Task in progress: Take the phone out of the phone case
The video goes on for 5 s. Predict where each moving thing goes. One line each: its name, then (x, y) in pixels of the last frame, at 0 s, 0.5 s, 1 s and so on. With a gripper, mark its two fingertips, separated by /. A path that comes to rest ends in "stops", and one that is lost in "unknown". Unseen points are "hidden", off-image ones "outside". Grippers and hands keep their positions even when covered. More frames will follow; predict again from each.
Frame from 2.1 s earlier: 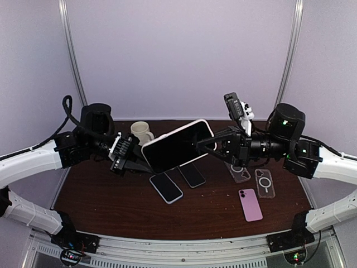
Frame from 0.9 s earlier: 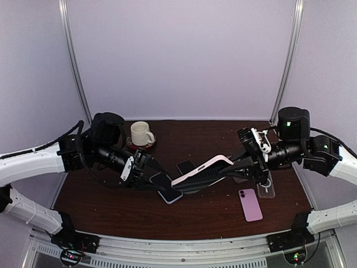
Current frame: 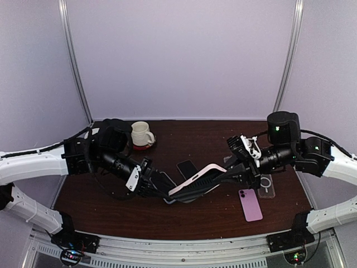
teal phone: (197, 185) (194, 195) (201, 185) (213, 167) (218, 159) (214, 161) (208, 163) (196, 164) (194, 163) (201, 159) (199, 160)
pink phone case: (198, 181) (194, 190) (201, 181) (214, 162) (219, 154) (214, 156) (208, 158) (198, 157) (196, 156) (202, 154) (199, 156)
robot's left gripper: (174, 189)/(170, 196) (170, 196)/(167, 201) (172, 189)/(169, 196) (171, 152)/(170, 160) (176, 160)/(175, 168) (181, 159)/(179, 167) (182, 159)/(180, 169) (182, 162)/(179, 175) (183, 162)/(180, 174) (182, 158)/(182, 163) (182, 159)/(181, 161)
robot's right gripper: (213, 180)/(212, 177) (208, 192)/(207, 189) (210, 188)/(209, 185) (235, 158)/(236, 155) (233, 158)/(234, 154) (229, 161)/(229, 157) (225, 164)/(225, 160) (211, 166)/(211, 162) (206, 160)/(206, 156) (218, 158)/(218, 155) (217, 159)/(218, 155)

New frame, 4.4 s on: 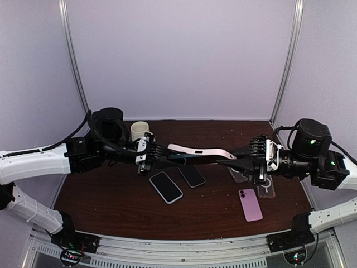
teal phone: (201, 159) (199, 160) (197, 162) (191, 168) (187, 175) (182, 188) (180, 192) (180, 193) stops
pink phone case: (202, 154) (200, 155) (197, 158) (192, 164) (187, 172) (183, 186) (181, 189) (182, 191) stops
robot's left gripper: (182, 158)/(182, 163) (182, 159)/(182, 161) (176, 157)/(176, 159) (171, 159)/(171, 161) (168, 162)/(168, 163) (165, 174)/(165, 175) (165, 175)/(165, 175) (166, 176)/(165, 177) stops
robot's right gripper: (218, 158)/(218, 155) (217, 159)/(218, 155) (218, 173)/(221, 148) (224, 179)/(227, 153) (211, 178)/(219, 152) (183, 174)/(197, 155) (173, 195)/(189, 177) (171, 201)/(185, 184) (171, 198)/(182, 187) (175, 205)/(189, 191) (175, 202)/(188, 189)

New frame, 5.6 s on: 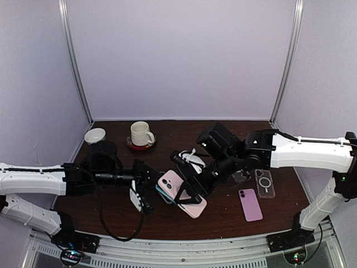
teal phone: (180, 195) (180, 195) (180, 195) (180, 195) (181, 195) (181, 193) (179, 187) (179, 182) (180, 175) stops
pink phone case: (182, 194) (182, 193) (182, 193) (183, 194) (185, 193) (187, 192) (197, 196) (216, 198) (229, 195) (225, 181) (218, 174)
robot's left gripper: (165, 178)/(165, 179) (165, 178)/(165, 178) (165, 178)/(165, 178) (166, 178)/(165, 178) (166, 177)/(165, 178) (166, 176)/(166, 177) (164, 172)/(164, 173) (163, 170)/(163, 171) (162, 159)/(161, 160) stops
robot's right gripper: (176, 200)/(188, 190) (175, 204)/(189, 191) (177, 205)/(190, 193) (179, 204)/(191, 193) (180, 204)/(192, 193) (182, 203)/(193, 193) (192, 208)/(204, 199) (204, 209)/(217, 201) (228, 205)/(244, 200) (214, 184)/(230, 181) (208, 172)/(227, 171)

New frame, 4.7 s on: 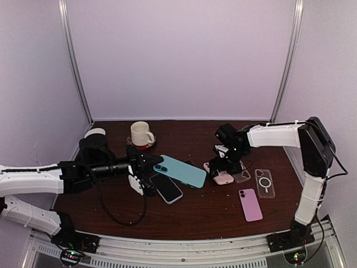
teal phone: (180, 171) (180, 177) (180, 183) (180, 186) (183, 188) (196, 198) (218, 210) (219, 203) stops
robot's left gripper: (161, 159)/(161, 160) (162, 162)/(162, 163) (164, 168)/(164, 169) (164, 172)/(164, 173) (164, 172)/(164, 173) (166, 164)/(164, 172) (158, 141)/(160, 171) (131, 136)/(149, 154) (123, 153)/(144, 162) (116, 169)/(137, 175) (113, 187)/(133, 191)
robot's right gripper: (211, 176)/(227, 175) (211, 165)/(229, 163) (190, 183)/(201, 167) (177, 194)/(190, 177) (176, 198)/(186, 185) (186, 202)/(197, 191) (213, 213)/(227, 206) (212, 206)/(227, 200) (212, 207)/(230, 199) (186, 184)/(207, 175) (159, 184)/(178, 173)

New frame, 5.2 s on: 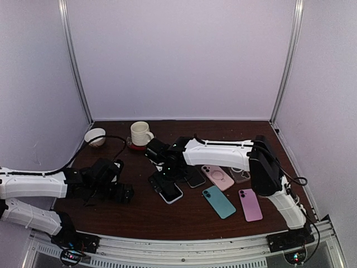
phone in lavender case: (166, 188) (165, 188) (176, 192) (182, 176) (186, 157) (188, 150) (190, 154) (191, 146) (191, 132) (190, 141) (188, 151)
robot's left gripper: (113, 188)/(132, 191) (115, 184)/(133, 187) (117, 168)/(135, 174) (129, 154)/(142, 158) (154, 149)/(162, 148) (166, 146)/(171, 144) (173, 144)/(173, 144) (173, 137)/(173, 137) (171, 121)/(171, 122) (171, 134)/(171, 136) (170, 142)/(170, 144)
robot's right gripper: (157, 188)/(176, 177) (159, 194)/(174, 184) (170, 198)/(183, 187) (179, 173)/(193, 158) (183, 164)/(197, 147) (183, 163)/(197, 145) (182, 164)/(201, 140) (207, 159)/(224, 140) (218, 164)/(230, 144) (209, 164)/(213, 148) (201, 162)/(203, 153)

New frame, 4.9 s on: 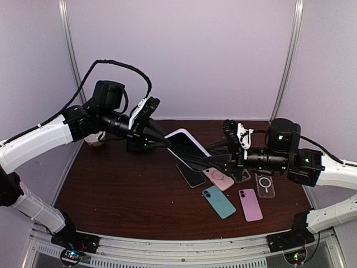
phone in lavender case: (189, 150) (186, 153) (185, 151) (184, 144) (185, 143) (187, 149) (193, 154) (191, 155) (192, 159) stops
robot's left gripper: (171, 141)/(171, 143) (169, 144)/(169, 146) (166, 144)/(166, 145) (160, 136)/(159, 138) (158, 131)/(157, 132) (159, 124)/(155, 141) (161, 130)/(156, 150) (170, 146)/(166, 159) (169, 151)/(167, 160) (168, 156)/(167, 160) (169, 159)/(168, 163)
robot's right gripper: (203, 159)/(205, 149) (198, 167)/(199, 162) (196, 171)/(198, 158) (197, 164)/(199, 152) (196, 154)/(196, 147) (197, 155)/(198, 152) (207, 161)/(207, 158) (205, 159)/(205, 156) (204, 165)/(204, 162) (204, 165)/(204, 162) (206, 163)/(206, 159)

